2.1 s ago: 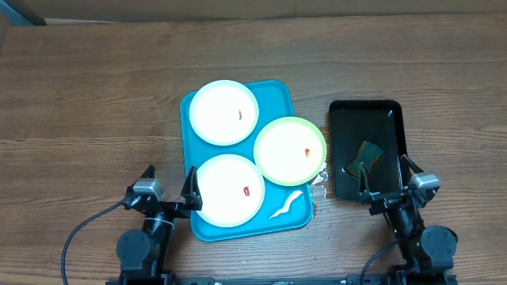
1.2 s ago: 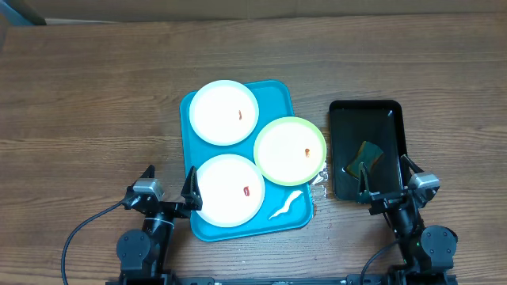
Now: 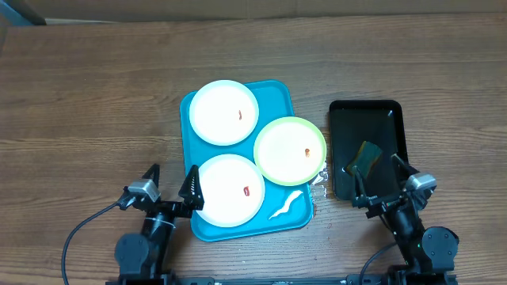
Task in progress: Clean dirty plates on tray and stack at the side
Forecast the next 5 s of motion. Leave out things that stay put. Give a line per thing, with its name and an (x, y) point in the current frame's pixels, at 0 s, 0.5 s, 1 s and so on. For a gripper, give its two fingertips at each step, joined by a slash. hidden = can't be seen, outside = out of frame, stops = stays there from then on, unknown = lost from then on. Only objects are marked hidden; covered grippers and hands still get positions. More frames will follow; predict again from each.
green and yellow sponge: (364, 161) (364, 161) (364, 161) (364, 161) (363, 164) (365, 163) (366, 165) (364, 163) (360, 167) (358, 170) (352, 171)
robot's left gripper: (158, 165)/(194, 166) (156, 155)/(195, 158) (165, 148)/(203, 134) (196, 158)/(230, 155) (208, 157)/(241, 162) (202, 152)/(235, 156) (195, 149)/(234, 154) (192, 150)/(235, 155) (181, 158)/(225, 163) (175, 166)/(218, 164) (173, 166)/(217, 164)
robot's right gripper: (355, 168)/(392, 157) (359, 154)/(394, 150) (358, 108)/(392, 117) (361, 148)/(382, 161) (362, 169)/(365, 171) (359, 150)/(380, 160) (362, 161)/(365, 162) (360, 155)/(379, 163) (359, 165)/(359, 165) (353, 156)/(371, 165) (359, 173)/(360, 173)

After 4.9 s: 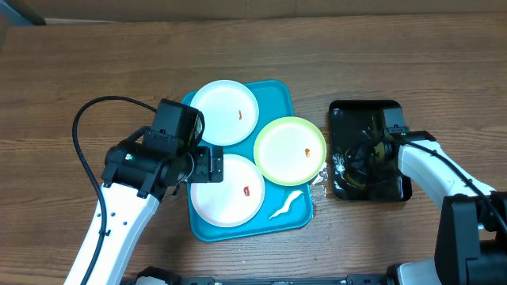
green and yellow sponge: (358, 171) (329, 171) (300, 171) (276, 169) (262, 170) (257, 172) (256, 173) (254, 174) (237, 182) (234, 188) (238, 186)
robot's left gripper: (174, 165)/(217, 164) (169, 180)/(203, 176) (156, 190)/(180, 183) (167, 187)/(193, 179) (184, 188)/(196, 185) (186, 189)/(195, 187) (187, 186)/(198, 184) (192, 193)/(199, 191) (193, 193)/(193, 193) (191, 195)/(191, 195) (187, 194)/(187, 194)
robot's right gripper: (358, 170)/(361, 171) (351, 160)/(351, 160) (301, 172)/(302, 172) (274, 173)/(274, 173) (260, 174)/(260, 174) (260, 174)/(260, 174) (260, 174)/(260, 174) (255, 176)/(255, 176) (239, 180)/(240, 180) (234, 192)/(234, 192) (241, 188)/(241, 188)

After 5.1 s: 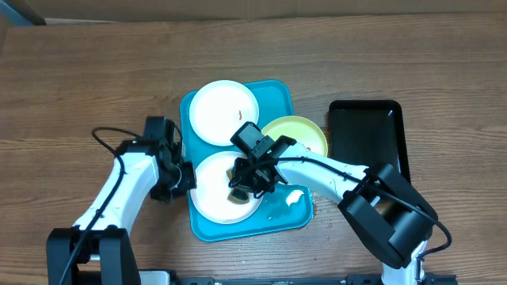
white plate: (227, 188) (227, 188) (228, 187) (234, 185) (242, 181) (244, 178) (246, 179) (243, 183) (252, 179) (256, 178) (261, 179)
light green plate: (292, 150) (292, 150) (292, 148) (294, 140) (295, 129) (289, 122) (289, 122) (289, 121) (289, 118) stops
green and yellow sponge: (238, 185) (246, 186) (247, 186) (254, 184) (266, 181) (268, 177) (269, 177) (267, 178) (275, 173) (275, 166) (278, 165)
robot's left gripper: (184, 190)/(184, 190) (180, 179)/(187, 177) (190, 185)/(196, 184) (191, 194)/(191, 194) (173, 189)/(173, 189) (198, 174)/(204, 173) (212, 181)/(212, 181) (195, 190)/(195, 190) (179, 188)/(180, 188) (206, 173)/(212, 171) (221, 177)/(228, 177)
robot's right gripper: (243, 188)/(243, 188) (249, 185)/(249, 185) (249, 185)/(249, 185) (251, 184)/(251, 184) (272, 179)/(272, 179) (273, 176)/(273, 176) (273, 175)/(273, 175) (268, 179)/(268, 179) (277, 166)/(277, 166) (287, 161)/(287, 161) (279, 163)/(279, 163)

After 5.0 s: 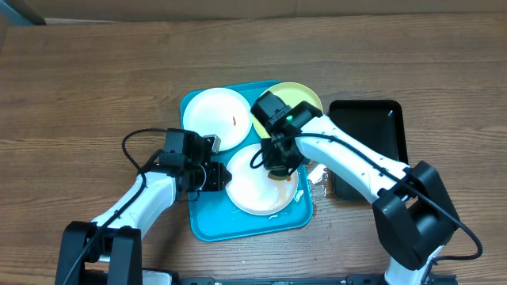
white plate: (261, 179) (261, 179) (260, 182) (235, 182) (241, 179) (249, 177) (251, 176) (252, 174) (254, 173) (254, 173) (250, 177)
green and yellow sponge: (278, 165) (277, 165) (273, 164) (246, 174) (247, 175) (253, 174) (257, 172) (269, 167) (282, 162) (297, 152) (330, 138)
robot's left gripper: (221, 177)/(228, 177) (225, 178)/(227, 178) (224, 184)/(224, 184) (197, 183)/(197, 183) (190, 184)/(190, 184) (199, 172)/(210, 171) (219, 172)/(219, 172) (218, 173)/(219, 172) (219, 174)/(219, 173) (218, 174)/(219, 174) (214, 179)/(214, 179)
robot's right gripper: (279, 163)/(279, 163) (278, 164)/(278, 164) (272, 163)/(272, 163) (244, 171)/(245, 171) (245, 179)/(245, 179) (257, 172)/(257, 172) (259, 171)/(259, 171) (269, 171)/(269, 171) (289, 167)/(289, 167) (301, 149)/(301, 149) (336, 125)/(336, 125)

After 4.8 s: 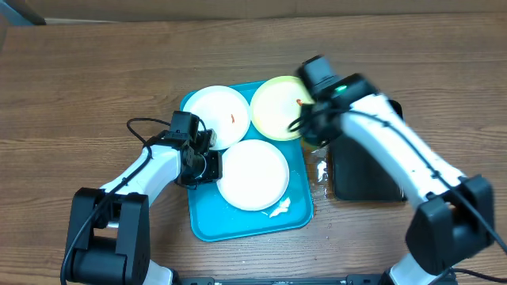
white plate: (253, 175) (245, 180) (241, 180) (292, 153) (344, 125) (374, 107) (373, 103) (371, 99) (319, 105) (175, 113) (125, 144)
green and yellow sponge: (314, 135) (354, 142) (358, 161) (358, 160) (358, 159) (358, 159) hidden hidden (360, 158) stops
robot's left gripper: (216, 177)/(217, 177) (208, 184)/(208, 184) (203, 180)/(203, 180) (242, 129)/(242, 129) (320, 97)/(320, 97) (339, 82)/(339, 82) (353, 79)/(353, 79) (355, 80)/(355, 80) (293, 98)/(293, 98) (123, 127)/(123, 127) (87, 172)/(87, 172)
robot's right gripper: (314, 132)/(315, 132) (356, 140)/(356, 140) (356, 144)/(371, 151) (402, 132)/(422, 149) (410, 140)/(429, 157) stops

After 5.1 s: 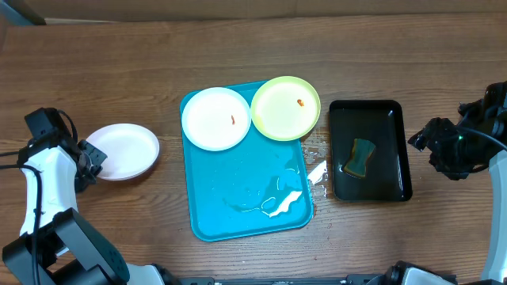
pale blue-white plate: (216, 119) (216, 119) (216, 119) (216, 119) (216, 119) (219, 125) (224, 143) (243, 167) (250, 173) stops
robot's left gripper: (89, 172)/(89, 172) (106, 139)/(123, 126) (189, 122)/(211, 121) (178, 138)/(197, 133) (179, 129)/(189, 126) (186, 134)/(186, 134) (186, 149)/(186, 149) (210, 175)/(211, 175) (205, 151)/(224, 151) (206, 151)/(230, 153) (215, 153)/(227, 155)
robot's right gripper: (409, 142)/(429, 160) (409, 142)/(429, 160) (409, 142)/(429, 160) (409, 143)/(429, 161) (409, 143)/(429, 161) (409, 143)/(429, 161) (409, 143)/(429, 161) (382, 134)/(403, 146) (363, 149)/(375, 156) (357, 161)/(357, 161) (358, 149)/(372, 155)

